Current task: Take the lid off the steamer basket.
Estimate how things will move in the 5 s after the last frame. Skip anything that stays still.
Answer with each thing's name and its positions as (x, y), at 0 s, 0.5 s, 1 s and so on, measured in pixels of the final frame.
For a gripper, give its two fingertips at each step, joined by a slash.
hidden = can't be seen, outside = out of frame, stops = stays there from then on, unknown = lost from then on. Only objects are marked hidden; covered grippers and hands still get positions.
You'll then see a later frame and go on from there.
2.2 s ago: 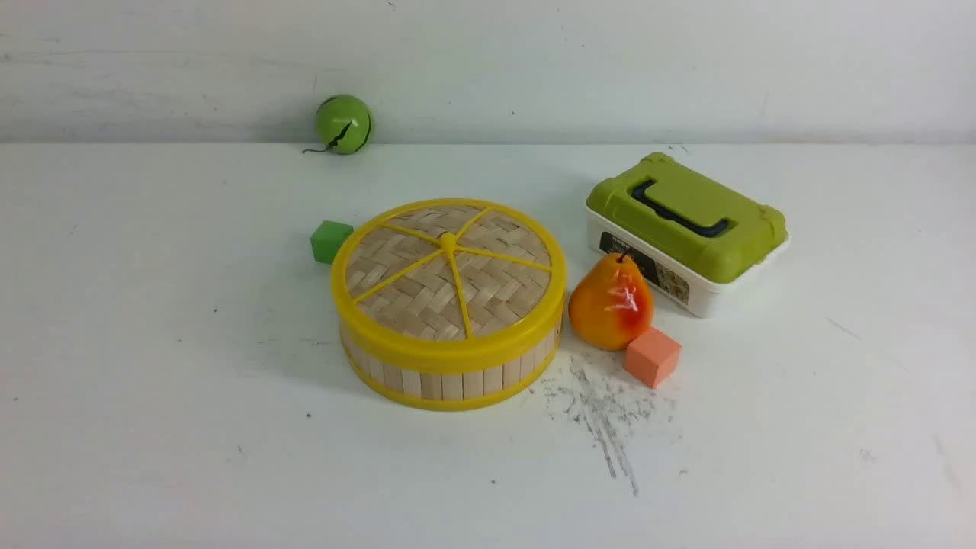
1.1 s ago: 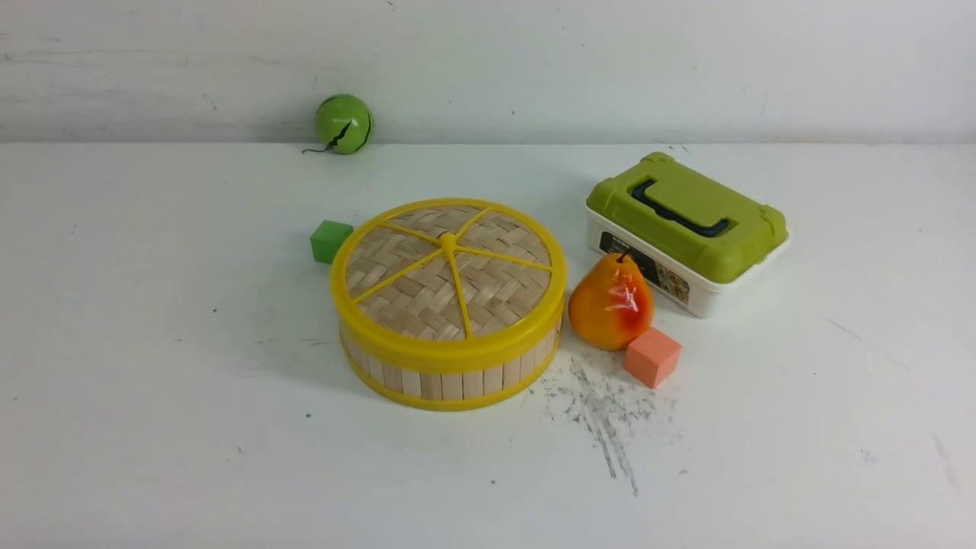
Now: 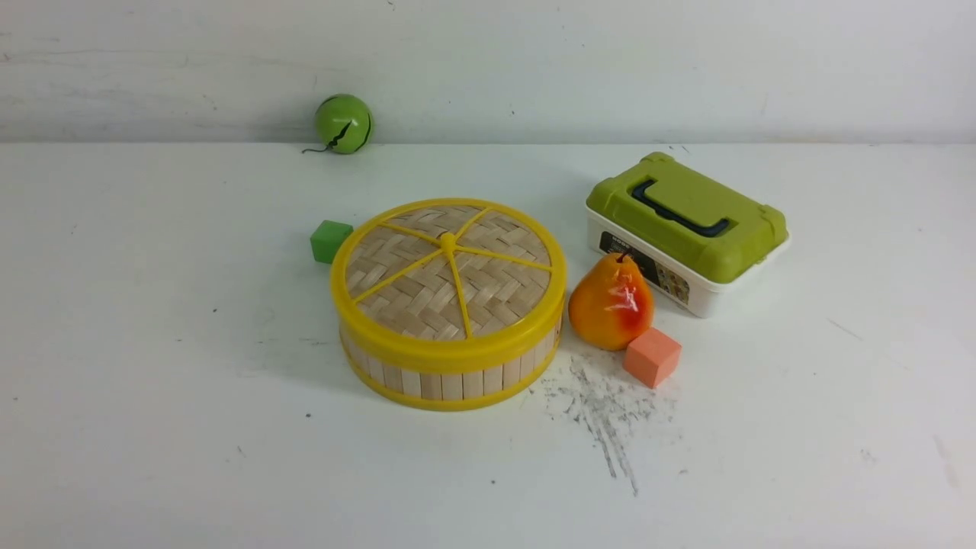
yellow-rimmed woven steamer lid: (448, 278) (448, 278) (448, 278) (448, 278) (448, 278) (448, 278) (448, 278) (448, 278) (440, 249) (282, 132) (215, 207)
robot's left gripper: outside outside (33, 332)/(33, 332) (318, 355)/(318, 355) (411, 239)/(422, 240) (430, 230)/(468, 238) (439, 220)/(474, 225) (442, 228)/(473, 233) (447, 228)/(459, 229) (285, 40)/(300, 42) (145, 264)/(159, 264)

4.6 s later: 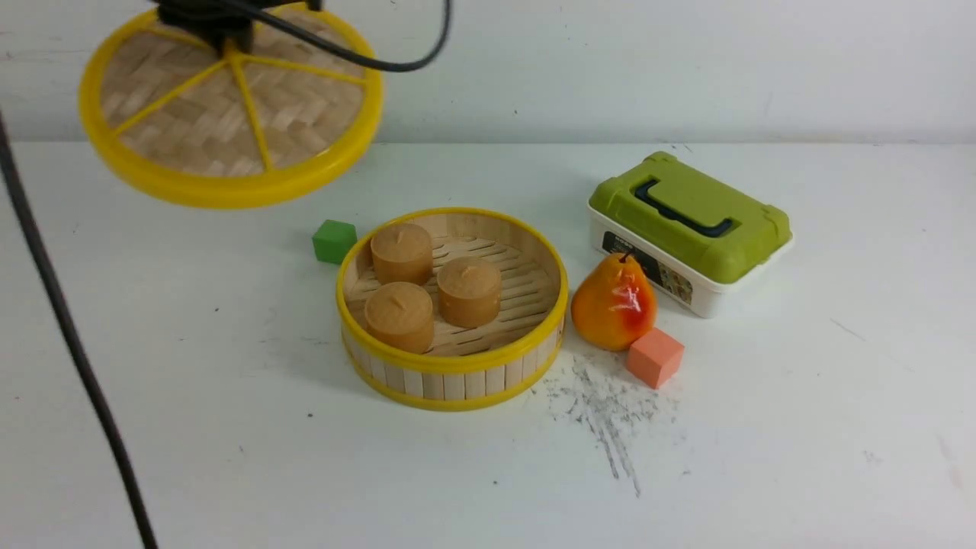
yellow-rimmed woven steamer lid: (230, 98) (211, 235) (195, 345) stops
robot's left gripper: (212, 46)/(228, 47) (158, 284)/(171, 282) (170, 276)/(207, 271) outside outside outside outside outside stops

